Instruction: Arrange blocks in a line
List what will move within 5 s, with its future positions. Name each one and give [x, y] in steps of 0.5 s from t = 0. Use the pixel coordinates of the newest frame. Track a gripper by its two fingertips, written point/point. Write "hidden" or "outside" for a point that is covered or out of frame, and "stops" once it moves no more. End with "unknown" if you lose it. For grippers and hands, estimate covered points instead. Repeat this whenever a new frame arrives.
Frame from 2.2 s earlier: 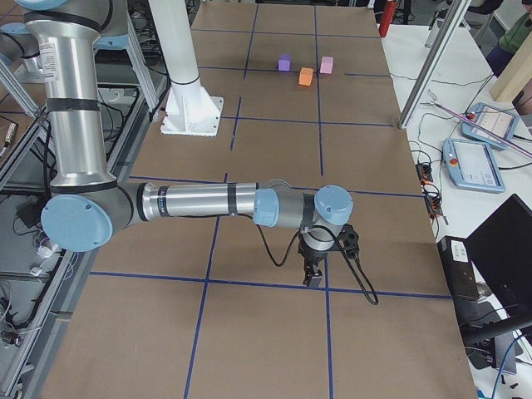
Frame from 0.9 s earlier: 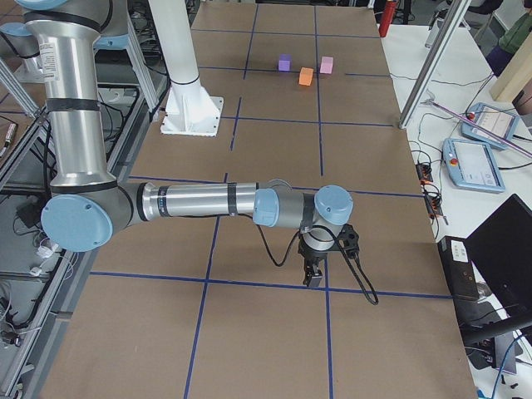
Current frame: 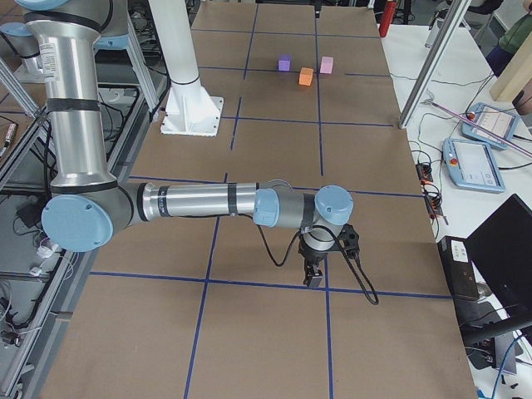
orange block: [306, 76] [306, 76] [306, 76] [306, 76] [306, 76] [306, 76] [306, 76] [311, 69] [316, 63] [314, 59] [311, 56]
robot's left gripper: [315, 25]/[312, 32] [307, 54]/[302, 60] [305, 67]/[300, 73] [305, 69]/[302, 76] [304, 70]/[301, 78] [301, 73]/[299, 82] [302, 75]/[299, 83] [302, 77]/[300, 83] [311, 63]/[310, 68] [307, 47]/[306, 52] [304, 49]/[304, 54]

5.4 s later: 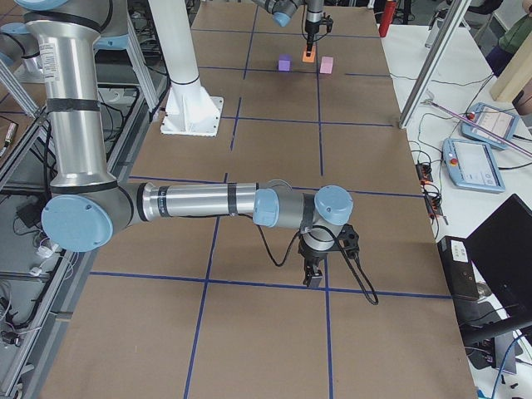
robot's left gripper: [304, 54]/[303, 59] [303, 58]/[302, 63] [303, 60]/[303, 65] [303, 62]/[302, 67] [302, 64]/[302, 68] [302, 64]/[302, 69] [303, 62]/[301, 69] [303, 61]/[302, 69] [303, 59]/[302, 67] [305, 54]/[305, 62] [309, 38]/[309, 46]

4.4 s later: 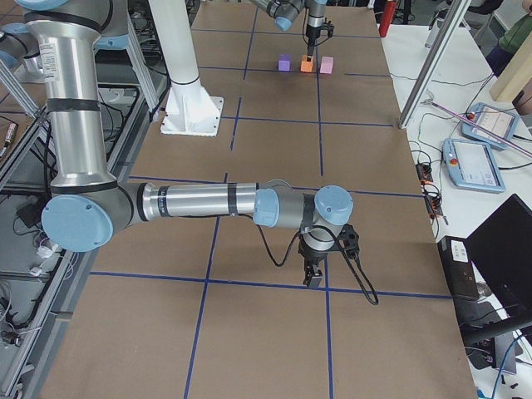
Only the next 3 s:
robot's left gripper: [305, 55]/[304, 63] [309, 41]/[309, 48] [311, 17]/[309, 24] [309, 1]/[306, 9] outside/[305, 6] stops

